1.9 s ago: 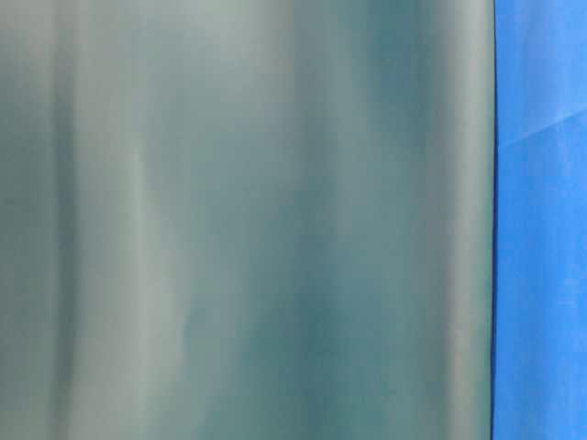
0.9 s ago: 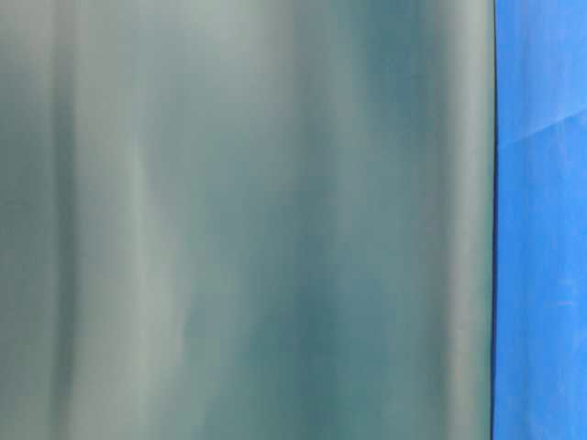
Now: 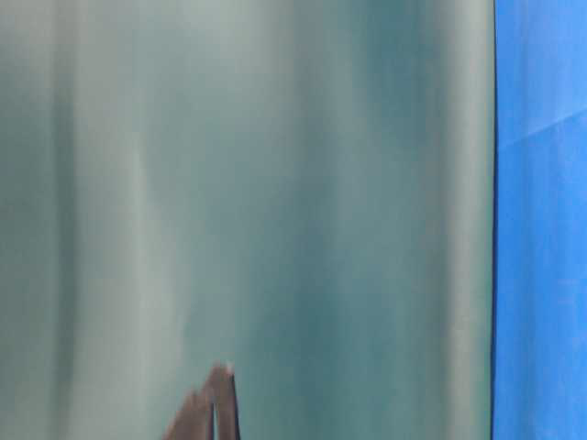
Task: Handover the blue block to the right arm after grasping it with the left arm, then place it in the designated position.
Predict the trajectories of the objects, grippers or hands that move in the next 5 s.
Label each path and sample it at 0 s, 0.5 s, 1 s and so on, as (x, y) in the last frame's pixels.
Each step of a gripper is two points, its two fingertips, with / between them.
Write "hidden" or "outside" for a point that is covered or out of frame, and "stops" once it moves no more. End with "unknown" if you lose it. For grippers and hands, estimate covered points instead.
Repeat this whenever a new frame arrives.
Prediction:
left gripper: (199, 391)/(224, 365) (220, 224)/(240, 228) (275, 192)/(290, 202) (387, 219)/(389, 223) (453, 232)/(446, 232) (452, 227)/(445, 227) (452, 221)/(446, 222) (528, 241)/(519, 241) (585, 257)/(580, 256) (585, 259)/(585, 258) (585, 259)/(585, 258)

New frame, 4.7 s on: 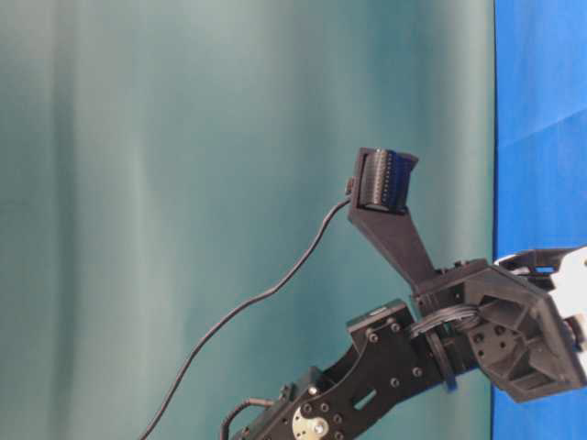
blue block: hidden hidden hidden (513, 265) (451, 269) (345, 266) (303, 263) (300, 265) (294, 266) (288, 267) (237, 293)
left gripper: (585, 259)/(585, 258) (585, 259)/(585, 258) (577, 260)/(571, 259) (566, 261)/(554, 261) (497, 266)/(486, 266) (388, 263)/(381, 261) (344, 259)/(339, 257) (341, 259)/(336, 257) (334, 257)/(329, 255) (326, 256)/(323, 253) (262, 275)/(271, 271)

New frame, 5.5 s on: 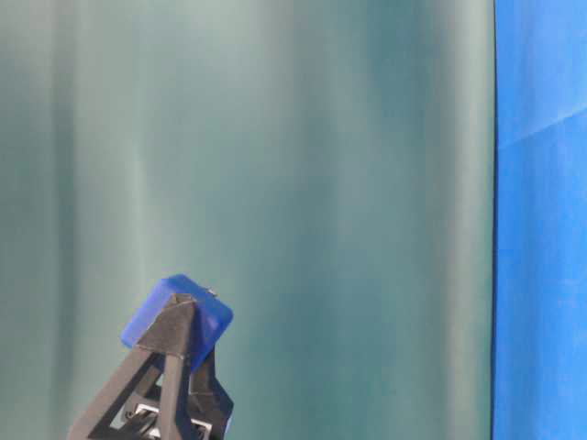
right gripper: outside outside outside outside outside outside outside outside (132, 27)/(233, 4) (121, 152)/(226, 125) (110, 293)/(218, 263)

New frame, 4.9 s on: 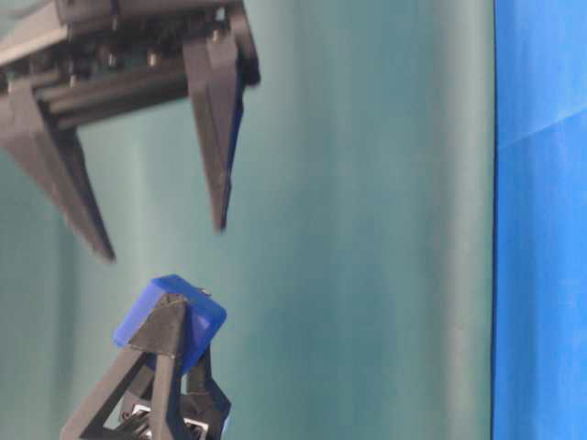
blue block: (170, 324) (166, 324) (161, 324) (164, 324) (165, 323) (166, 304) (166, 212) (161, 131) (154, 92) (153, 89) (149, 83)
right gripper: (112, 259)/(220, 229) (107, 351)/(217, 323) (113, 373)/(222, 346) (123, 369)/(225, 345) (123, 369)/(225, 344) (127, 350)/(227, 324) (133, 260)/(227, 231) (132, 180)/(221, 149) (126, 143)/(214, 112) (133, 135)/(200, 109) (143, 119)/(168, 106)

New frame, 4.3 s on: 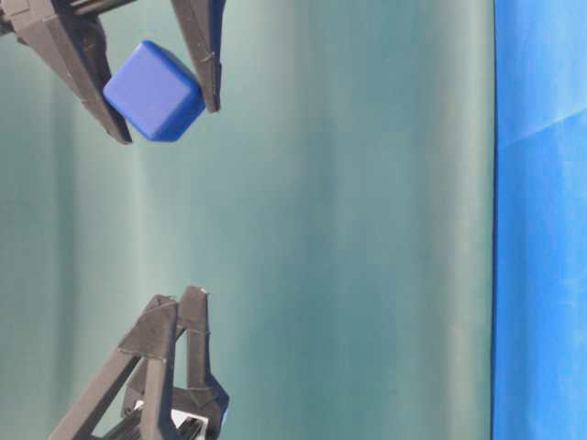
blue block: (154, 92) (151, 85) (147, 79) (145, 75) (145, 75) (145, 75) (155, 68) (189, 53) (235, 41) (322, 115) (461, 213)
left gripper: (166, 298)/(197, 289) (166, 298)/(197, 289) (166, 298)/(197, 289) (166, 298)/(197, 289) (166, 298)/(197, 289) (166, 298)/(197, 289) (162, 296)/(194, 288) (154, 293)/(188, 285) (147, 292)/(183, 283) stops
right gripper: (128, 142)/(214, 111) (139, 126)/(181, 107) (150, 109)/(148, 104) (156, 99)/(128, 102) (156, 99)/(128, 102) (156, 99)/(128, 102) (167, 91)/(139, 95) (205, 75)/(176, 82) (255, 63)/(225, 75) (356, 140)/(315, 149) (504, 240)/(453, 240)

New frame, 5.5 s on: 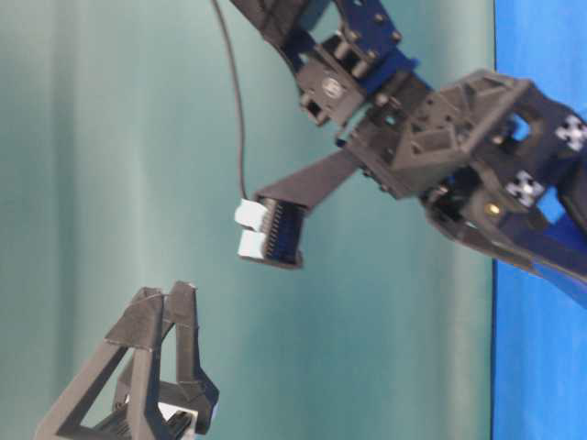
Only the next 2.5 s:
left gripper: (153, 291)/(186, 284) (153, 291)/(186, 284) (153, 291)/(186, 284) (151, 291)/(185, 285) (145, 293)/(180, 287) (140, 295)/(175, 288)
right gripper: (585, 288)/(574, 280) (585, 311)/(585, 303) (585, 316)/(585, 307) (585, 288)/(585, 276) (581, 275)/(555, 260) (437, 224)/(413, 216)

